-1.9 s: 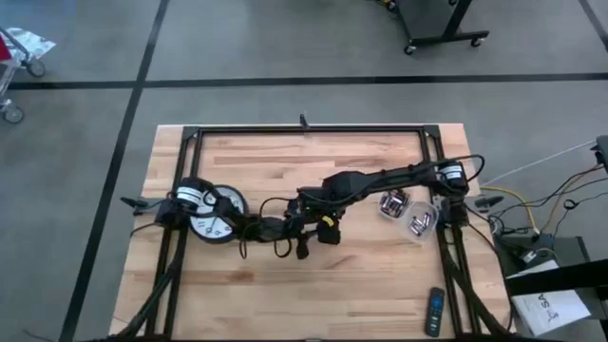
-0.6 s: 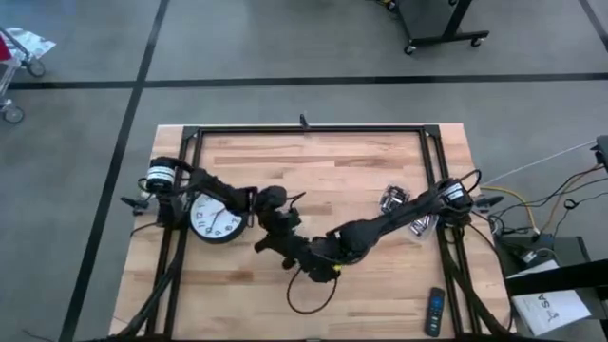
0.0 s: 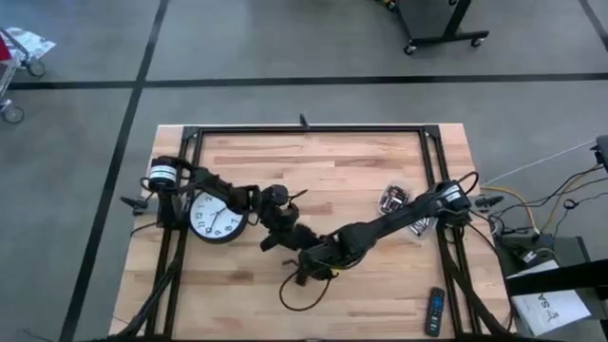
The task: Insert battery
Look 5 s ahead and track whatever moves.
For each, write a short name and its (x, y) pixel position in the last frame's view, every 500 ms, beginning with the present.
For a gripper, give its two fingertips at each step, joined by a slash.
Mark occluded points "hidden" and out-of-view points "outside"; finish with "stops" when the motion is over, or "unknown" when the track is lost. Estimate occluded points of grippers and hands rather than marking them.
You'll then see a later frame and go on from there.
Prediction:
black end cap with strap: (294, 262) hidden hidden hidden hidden (312, 233) (310, 230) hidden hidden (313, 225) hidden
left gripper: (313, 241)/(308, 250) (306, 255)/(300, 261) (294, 261)/(289, 270) (302, 247)/(306, 255) (306, 237)/(311, 245) (308, 232)/(314, 239) (309, 228)/(313, 234) stops
right gripper: (295, 259)/(300, 268) (294, 256)/(299, 265) (290, 261)/(295, 269) (296, 248)/(301, 255) (304, 238)/(309, 246) (324, 225)/(330, 241) (324, 220)/(328, 238) (315, 219)/(316, 238) (311, 218)/(309, 235) (318, 214)/(312, 227) (320, 214)/(312, 225)

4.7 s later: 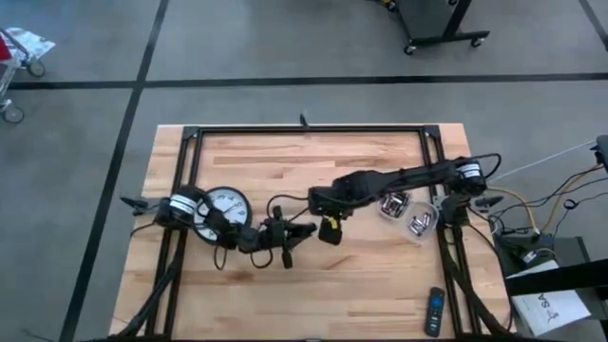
left gripper: (313, 223)/(315, 230) (309, 223)/(311, 230) (305, 223)/(307, 231) (304, 223)/(306, 231) (304, 223)/(306, 231) (305, 223)/(307, 231) (306, 223)/(308, 232) (307, 223)/(309, 233) (311, 225)/(314, 237) (319, 220)/(325, 235) (327, 221)/(332, 236)
right gripper: (321, 212)/(313, 224) (319, 215)/(310, 225) (316, 218)/(307, 226) (314, 219)/(305, 226) (311, 220)/(303, 227) (311, 221)/(304, 227) (312, 221)/(304, 228) (313, 221)/(305, 228) (319, 220)/(312, 227) (324, 219)/(318, 225) (330, 219)/(324, 226)

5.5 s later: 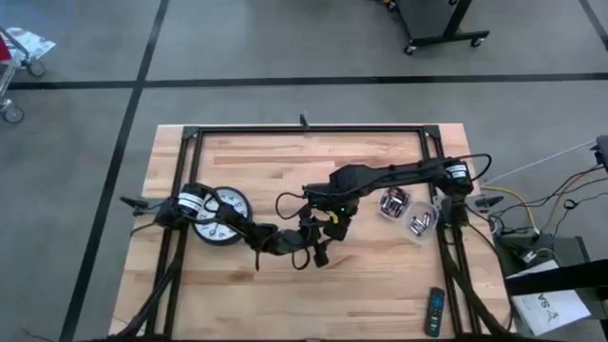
left gripper: (332, 223)/(336, 237) (332, 225)/(336, 236) (333, 226)/(336, 235) (331, 227)/(333, 234) (327, 227)/(329, 234) (323, 226)/(325, 234) (321, 227)/(323, 235) stops

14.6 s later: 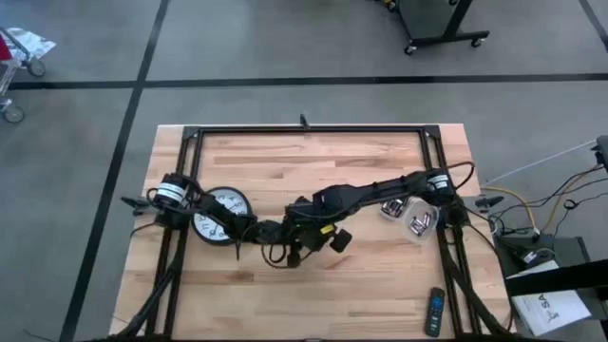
right gripper: (311, 229)/(316, 237) (312, 215)/(317, 222) (318, 206)/(320, 214) (325, 199)/(324, 206) (332, 191)/(327, 198) (330, 201)/(327, 210) (327, 213)/(326, 225) (325, 225)/(326, 239) (323, 227)/(324, 238) (322, 228)/(322, 237) (327, 227)/(327, 237)

